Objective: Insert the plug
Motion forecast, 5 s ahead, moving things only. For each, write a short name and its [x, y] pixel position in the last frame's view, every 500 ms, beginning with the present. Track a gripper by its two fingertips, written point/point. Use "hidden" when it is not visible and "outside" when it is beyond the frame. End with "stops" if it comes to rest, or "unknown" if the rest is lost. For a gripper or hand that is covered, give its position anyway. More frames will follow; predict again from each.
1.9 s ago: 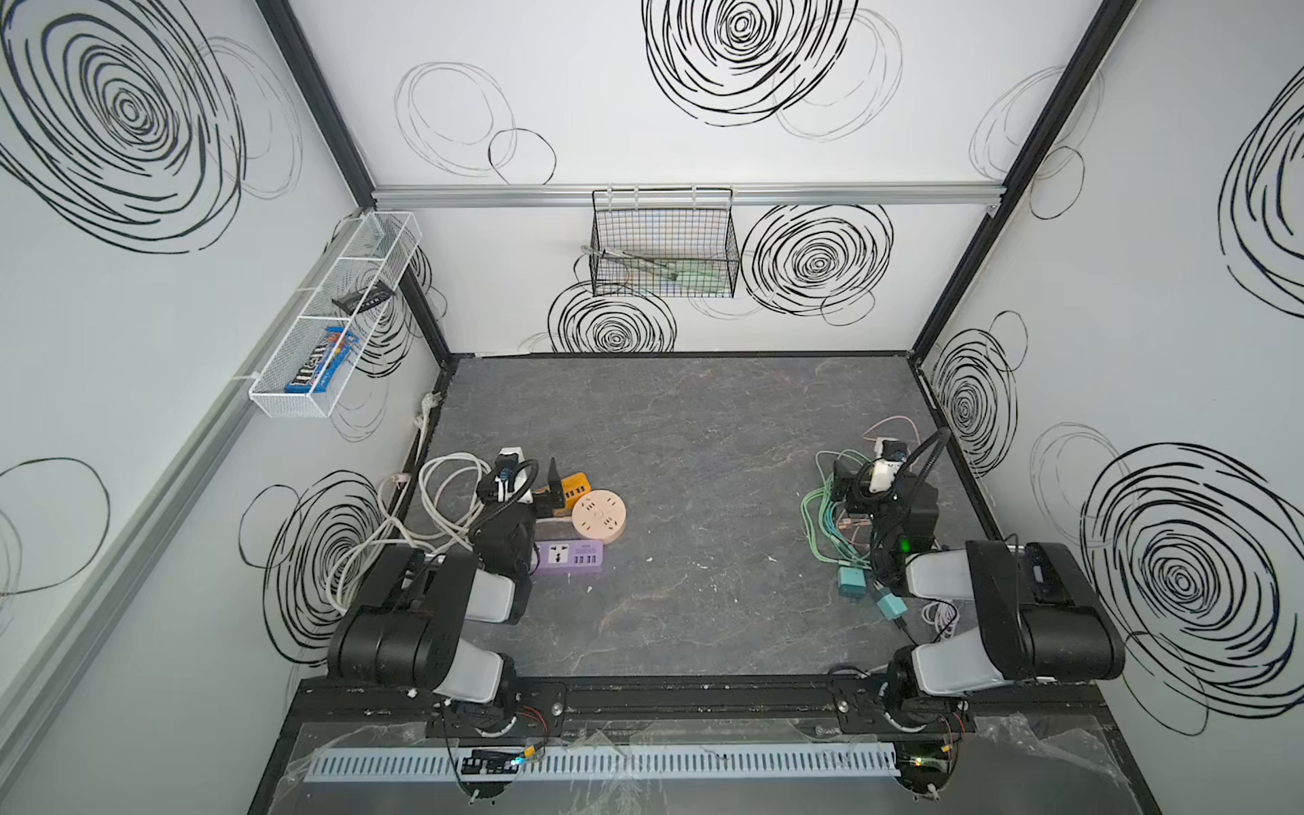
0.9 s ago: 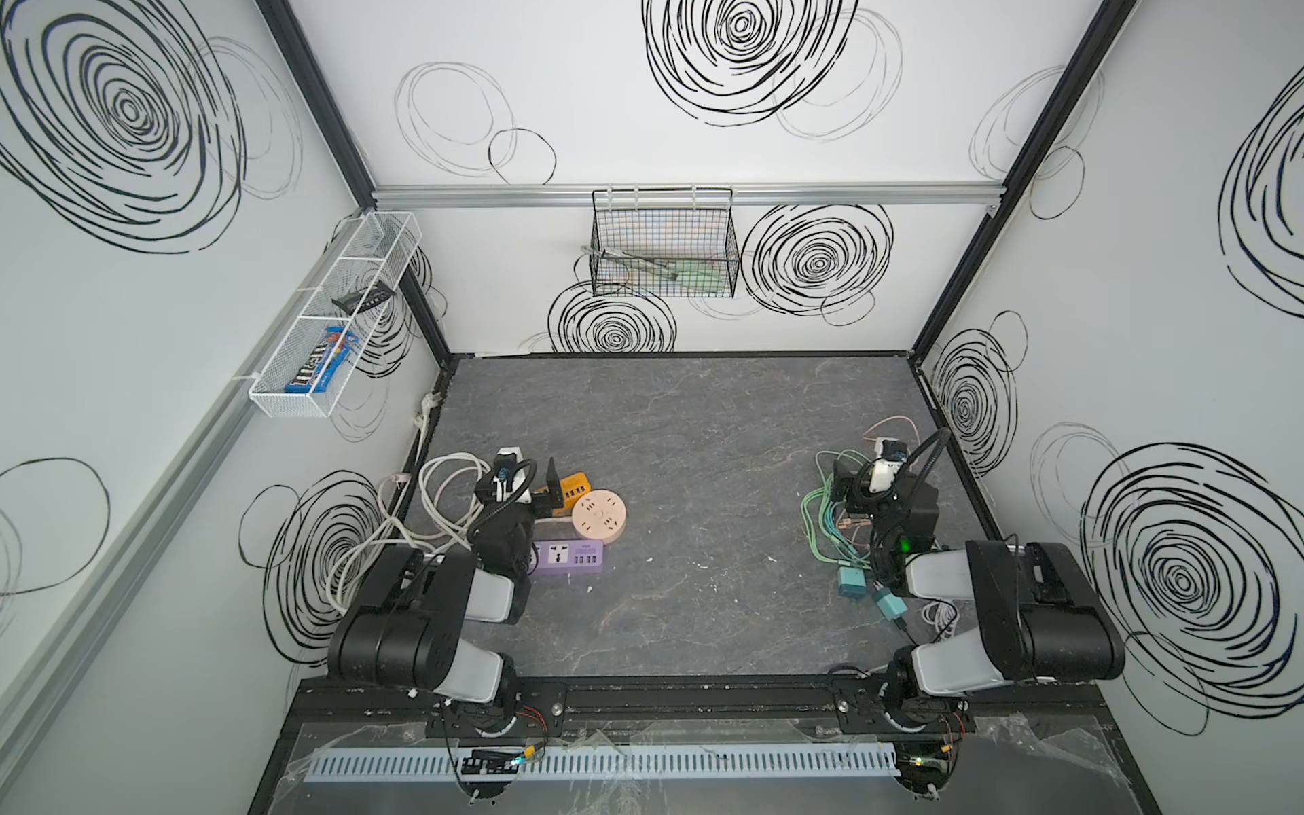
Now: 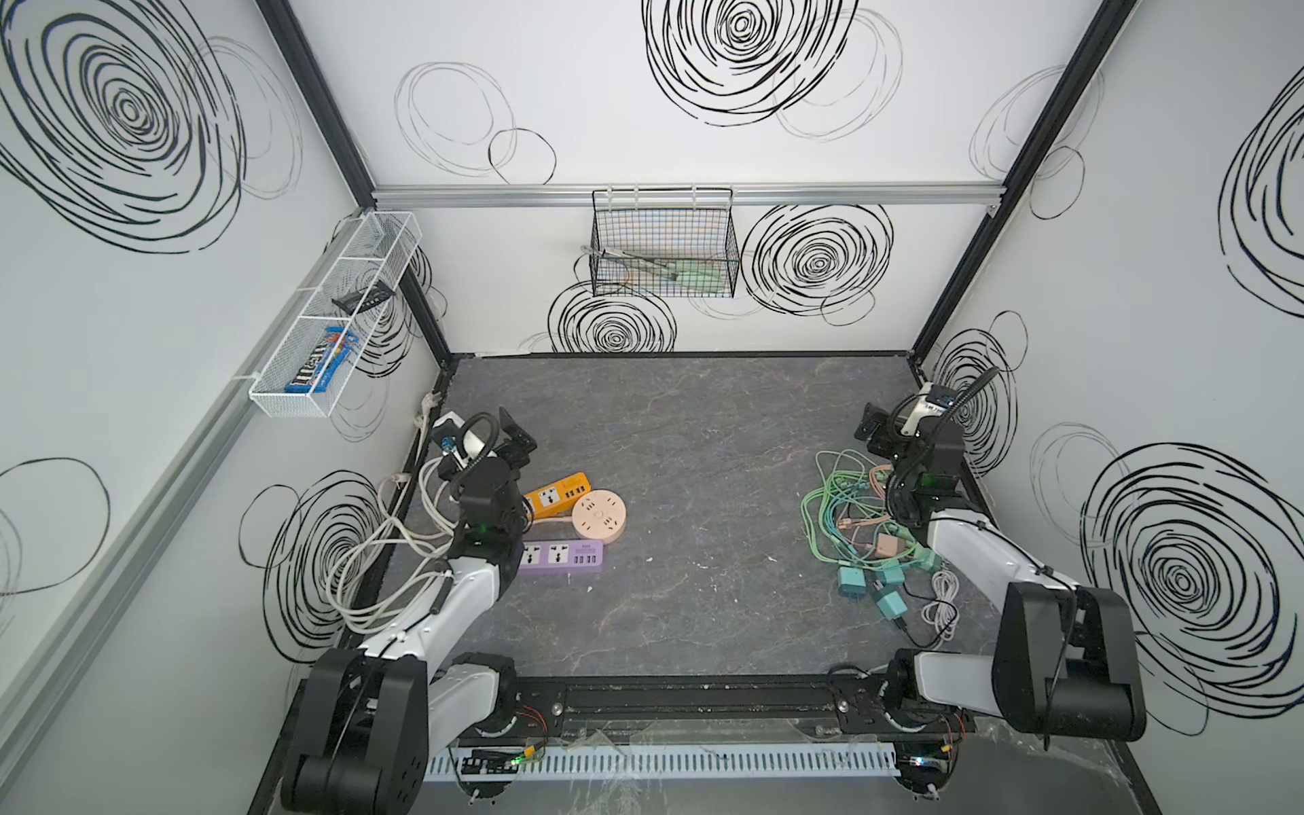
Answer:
orange power strip: [554, 495] [554, 495] [554, 495] [599, 481] [650, 476] [668, 475] stops
left gripper: [503, 410]/[536, 444] [516, 455]/[542, 456] [518, 497]/[530, 509] [570, 481]/[583, 495] [629, 472]/[638, 489] [652, 414]/[660, 448] [603, 427]/[614, 461] [594, 438]/[605, 472] [612, 447]/[622, 481] [628, 453]/[636, 487] [639, 454]/[647, 486]
right gripper: [856, 434]/[870, 405] [844, 462]/[847, 436] [829, 479]/[827, 456] [813, 489]/[805, 465] [787, 495]/[774, 466] [733, 497]/[715, 469] [700, 475]/[690, 457] [690, 472]/[684, 455] [696, 481]/[689, 460] [700, 483]/[693, 460] [703, 473]/[694, 453]

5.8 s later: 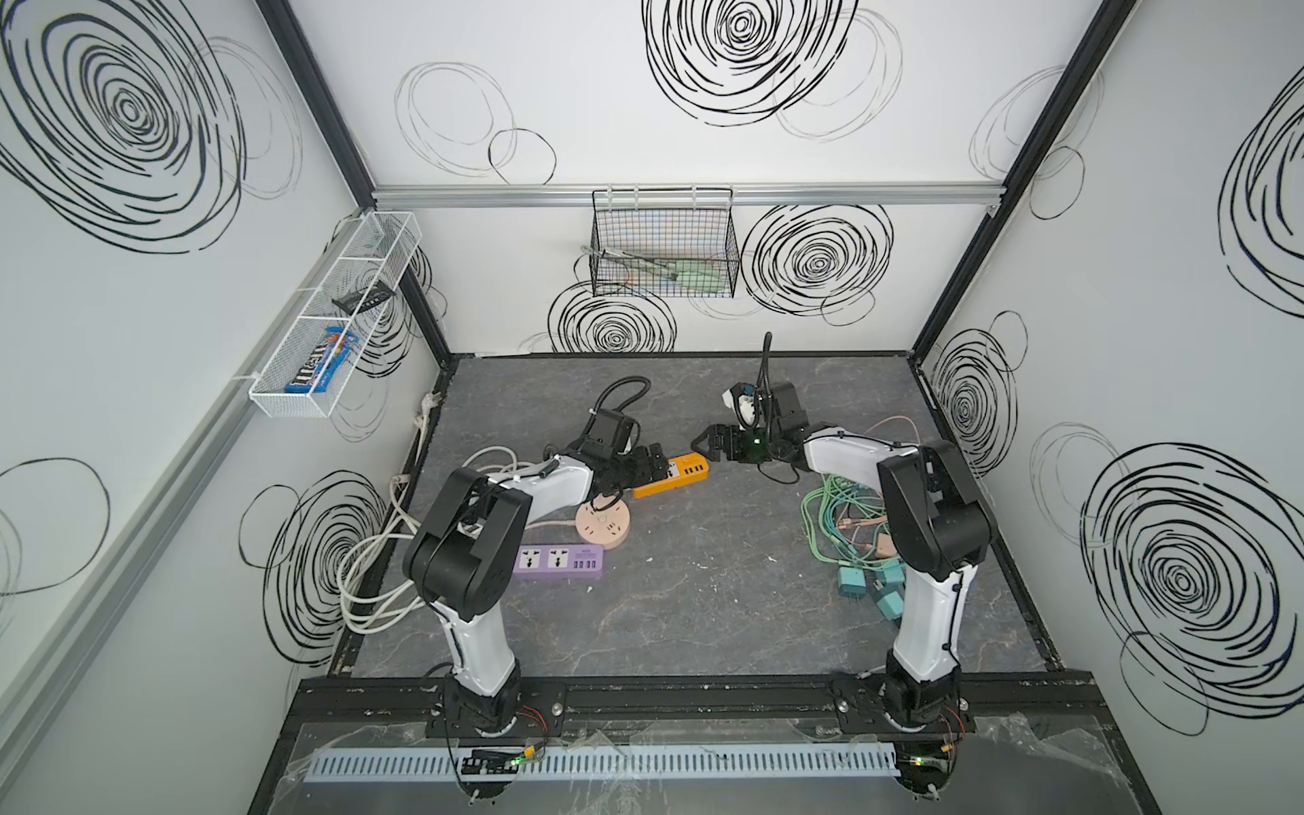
orange power strip: [670, 475] [683, 477] [721, 485] stops
teal plug with white cable: [890, 577] [890, 577] [890, 577] [890, 577] hidden hidden hidden hidden hidden hidden [780, 493]
pink plug: [886, 546] [886, 546] [886, 546] [886, 546] hidden hidden hidden hidden hidden hidden [811, 550]
green cable bundle: [852, 511] [852, 511] [852, 511] [852, 511] [852, 511] [852, 511] [852, 511] [852, 511] [852, 509] [841, 503] [819, 491]
left gripper: [656, 456]/[664, 485] [672, 448]/[678, 477] [713, 454]/[717, 483] [697, 444]/[703, 474] [691, 443]/[697, 475] [692, 449]/[697, 482] [693, 454]/[697, 489] [689, 453]/[693, 488] [685, 452]/[689, 487] [697, 454]/[699, 489] [721, 467]/[715, 491]
right gripper: [707, 456]/[695, 442] [705, 471]/[693, 456] [742, 485]/[731, 469] [753, 483]/[740, 463] [776, 503]/[763, 480] [806, 536]/[796, 513] [835, 568]/[829, 546] [834, 579]/[825, 558] [831, 589]/[821, 570] [807, 570]/[801, 548] [770, 505]/[789, 497]

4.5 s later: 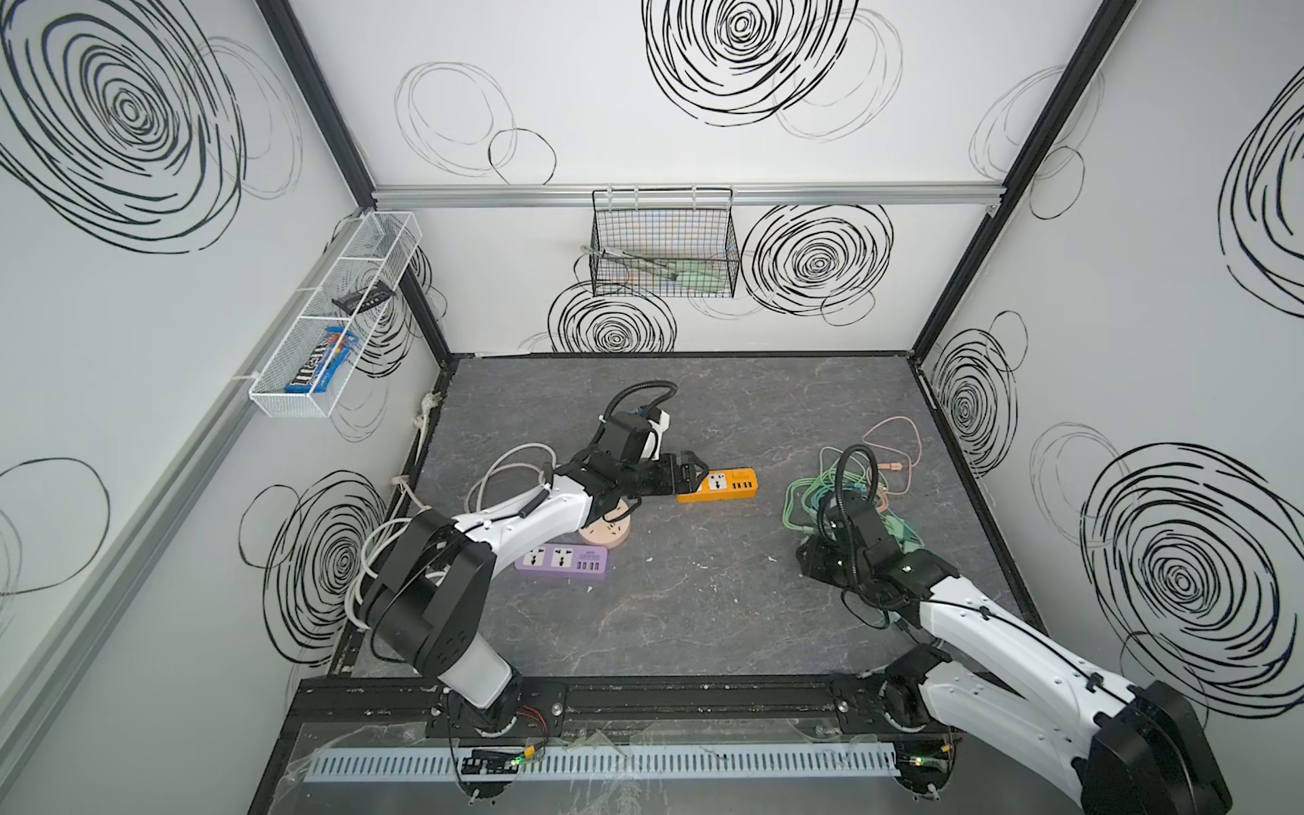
teal plug with white cable: hidden [780, 493] [766, 499] [753, 504] [749, 504] [747, 503] [746, 501] [806, 480] [882, 454] [982, 332] [1082, 210]
pink plug: hidden [811, 550] hidden hidden hidden hidden hidden hidden [790, 548] [817, 534] [844, 520]
green cable bundle: [841, 503] [819, 491] [803, 493] [788, 495] [784, 495] [784, 495] [784, 495] [802, 483] [823, 469] [854, 474] [884, 479]
left gripper: [697, 454]/[699, 489] [721, 467]/[715, 491] [730, 469]/[723, 493] [738, 472]/[730, 495] [737, 481]/[728, 502] [735, 491]/[724, 511] [732, 501]/[720, 520] [760, 449]/[751, 465] [797, 381]/[790, 395] [818, 437]/[811, 454] [840, 493]/[831, 513]
right gripper: [807, 570]/[801, 548] [770, 505]/[789, 497] [756, 509]/[775, 499] [742, 513]/[761, 501] [739, 512]/[757, 500] [738, 511]/[756, 499] [738, 510]/[754, 497] [795, 488]/[815, 481] [866, 460]/[892, 460] [960, 335]/[999, 339] [1053, 210]/[1106, 218]

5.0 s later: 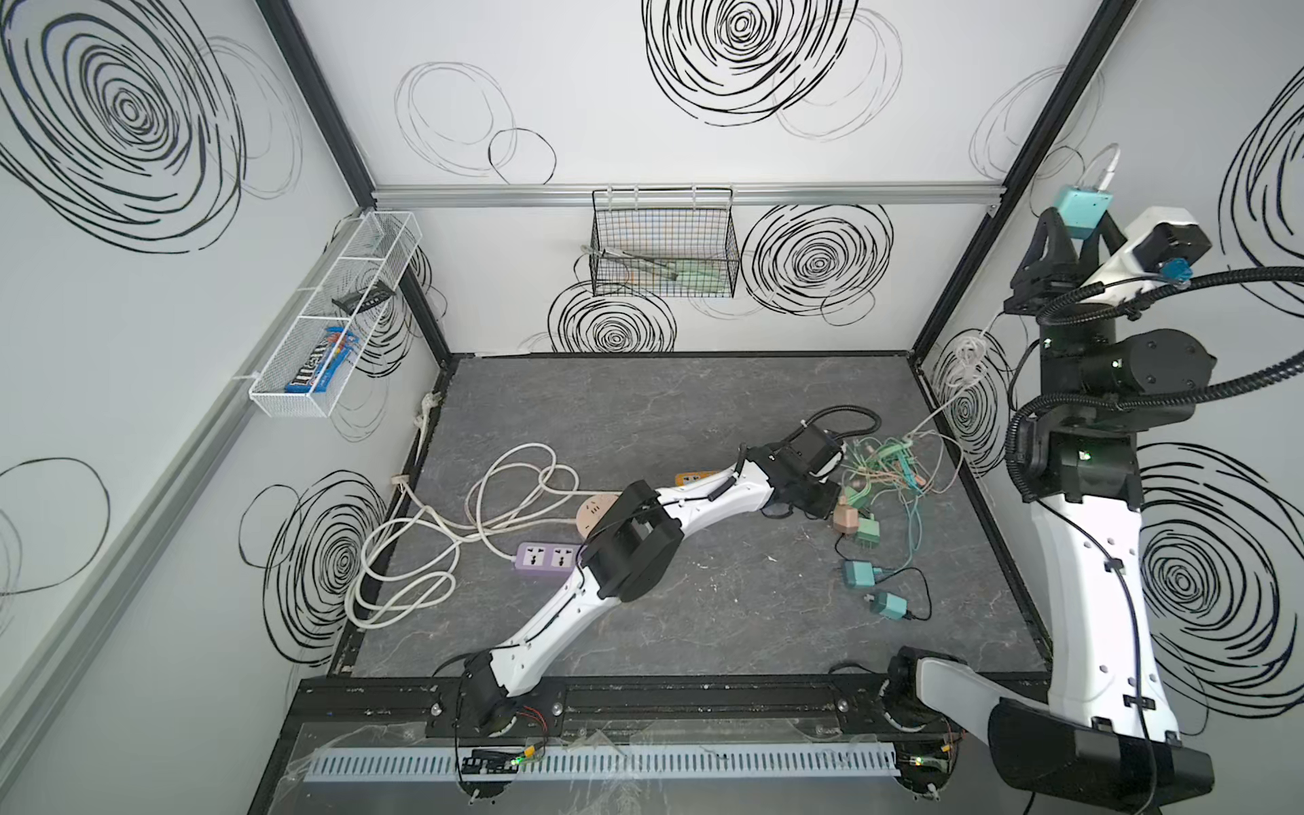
teal plug with white cable: [1082, 210] [963, 203] [820, 211] [684, 307] [669, 411] [670, 419] [668, 425] [669, 430] [672, 428] [696, 446] [693, 463]
left gripper: [840, 493]/[831, 513] [796, 456]/[784, 481] [727, 415]/[714, 445] [626, 395]/[622, 429] [623, 411]/[616, 444] [656, 425]/[645, 449] [664, 421]/[660, 438] [671, 423]/[667, 438] [677, 422]/[670, 438] [702, 442]/[691, 458] [699, 461]/[685, 474]
right gripper: [1053, 210]/[1106, 218] [940, 210]/[985, 206] [804, 224]/[839, 208] [675, 321]/[697, 300] [667, 422]/[678, 401] [670, 431]/[678, 411] [668, 437]/[676, 416] [672, 443]/[686, 417] [701, 446]/[744, 401] [769, 461]/[808, 456] [789, 467]/[824, 469]

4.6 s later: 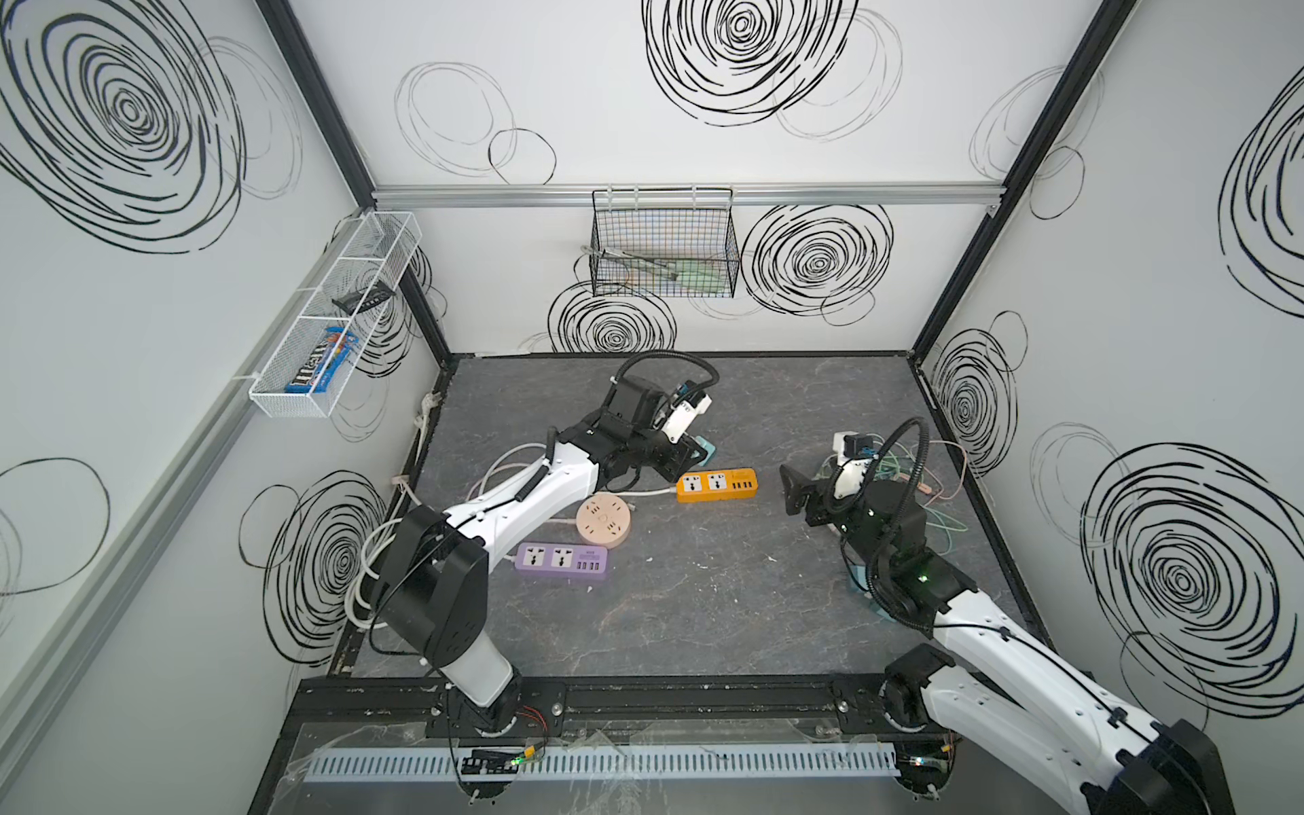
left gripper: [707, 446]/[695, 463] [697, 465]/[683, 477] [697, 469]/[681, 477] [697, 470]/[680, 476] [697, 472]/[679, 475] [695, 470]/[677, 475] [686, 455]/[670, 476] [677, 440]/[664, 476] [665, 426]/[654, 475] [640, 418]/[634, 467] [615, 410]/[613, 458]
right gripper: [782, 467]/[819, 469] [790, 467]/[825, 469] [789, 469]/[823, 471] [785, 470]/[820, 471] [781, 472]/[817, 472] [780, 475]/[814, 473] [788, 487]/[812, 475] [796, 500]/[809, 477] [801, 512]/[805, 481] [791, 525]/[792, 494] [780, 538]/[780, 507]

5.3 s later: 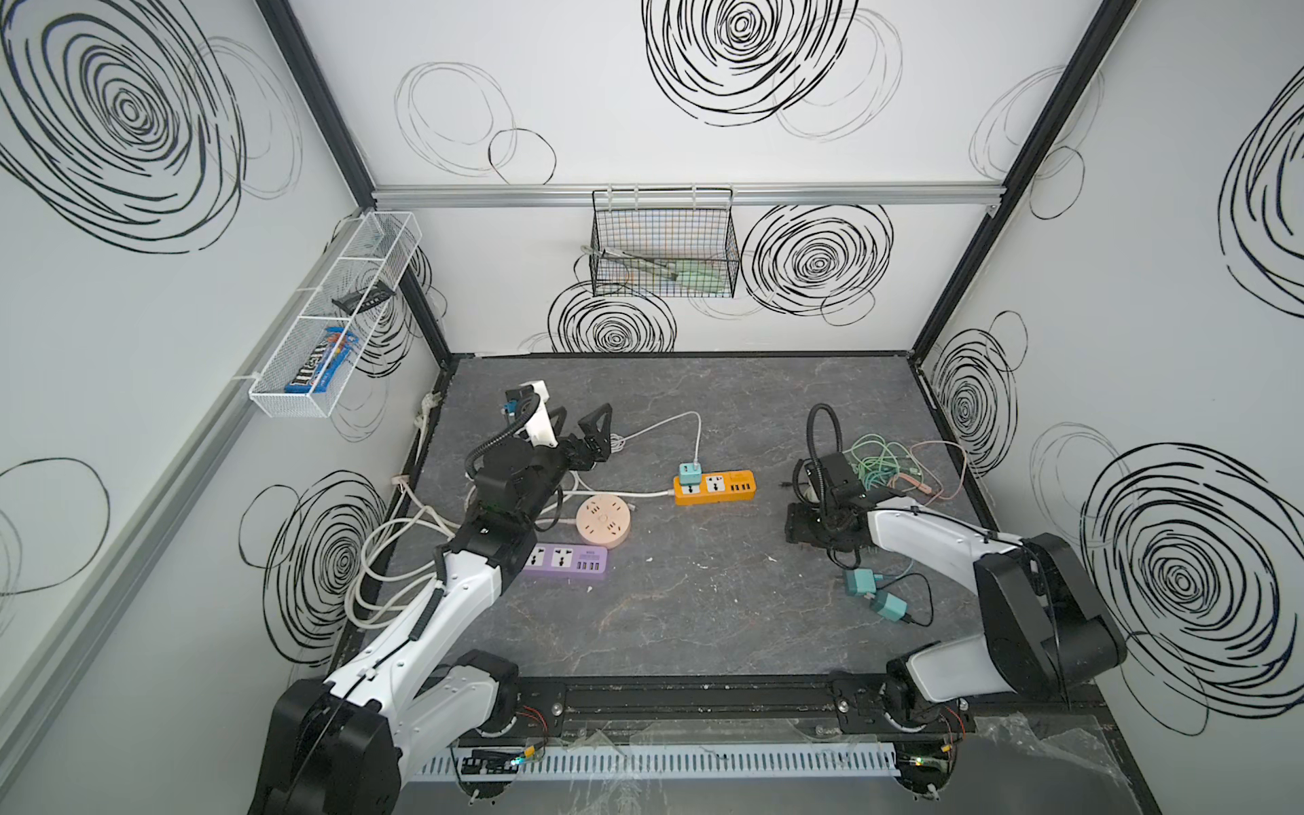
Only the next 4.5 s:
pink plug: hidden hidden hidden [774, 481] [764, 480] [756, 479] [752, 479] [748, 475] [745, 466] [742, 456]
left gripper: [609, 405]/[607, 454] [603, 402]/[604, 450] [595, 397]/[599, 438] [668, 411]/[655, 450] [720, 436]/[703, 466] [750, 457]/[733, 478] [756, 468]/[742, 486] [757, 470]/[746, 487] [750, 459]/[742, 476] [744, 448]/[738, 465]
right gripper: [789, 540]/[789, 507] [794, 544]/[793, 513] [799, 546]/[795, 522] [768, 502]/[786, 491] [753, 492]/[775, 480] [747, 491]/[767, 476] [745, 492]/[765, 475] [754, 491]/[776, 472] [781, 485]/[806, 466] [807, 479]/[835, 460]

